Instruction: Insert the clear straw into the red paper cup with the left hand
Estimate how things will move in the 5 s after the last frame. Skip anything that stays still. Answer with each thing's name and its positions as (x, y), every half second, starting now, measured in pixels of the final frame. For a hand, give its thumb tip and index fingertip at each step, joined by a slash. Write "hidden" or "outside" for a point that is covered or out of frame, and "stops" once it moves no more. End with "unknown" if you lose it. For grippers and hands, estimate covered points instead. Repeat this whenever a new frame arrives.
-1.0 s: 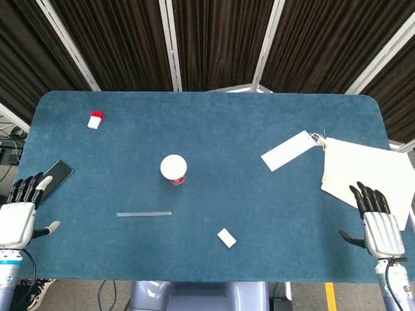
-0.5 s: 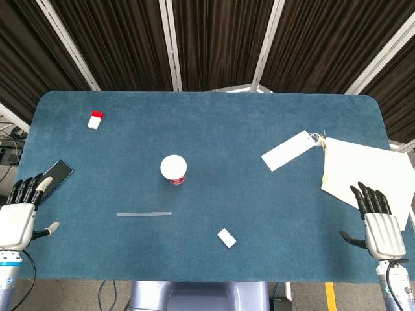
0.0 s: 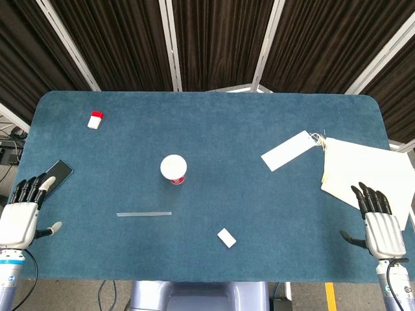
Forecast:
clear straw: (144, 214) (144, 214) (144, 214) (144, 214) (144, 214) (144, 214) (148, 206) (161, 179) (172, 155) (176, 150) (177, 150)
left robot hand: (61, 223)/(54, 178) (82, 219)/(84, 192) (119, 215)/(119, 203) (136, 216)/(137, 207) (141, 217)/(143, 208) (143, 215)/(144, 211) (147, 208)/(147, 204) (160, 182)/(159, 178) (171, 160)/(170, 155) (176, 154)/(175, 150) (178, 154)/(176, 150)
right robot hand: (340, 231)/(351, 186) (342, 232)/(353, 187) (342, 231)/(354, 186) (342, 231)/(355, 185) (342, 230)/(355, 185) (342, 231)/(355, 185) (342, 231)/(355, 185) (342, 230)/(355, 185) (344, 230)/(359, 185) stops

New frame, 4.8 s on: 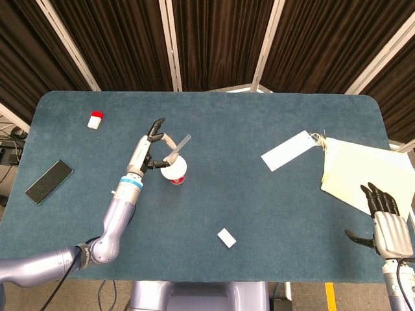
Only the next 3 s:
clear straw: (176, 149) (178, 151) (177, 152) (174, 154) (167, 161) (168, 167) (168, 167)
left robot hand: (177, 154)/(176, 150) (178, 155)/(177, 152) (177, 155)/(176, 152) (176, 157)/(174, 150) (173, 164)/(169, 141) (155, 168)/(150, 139) (110, 185)/(108, 147)

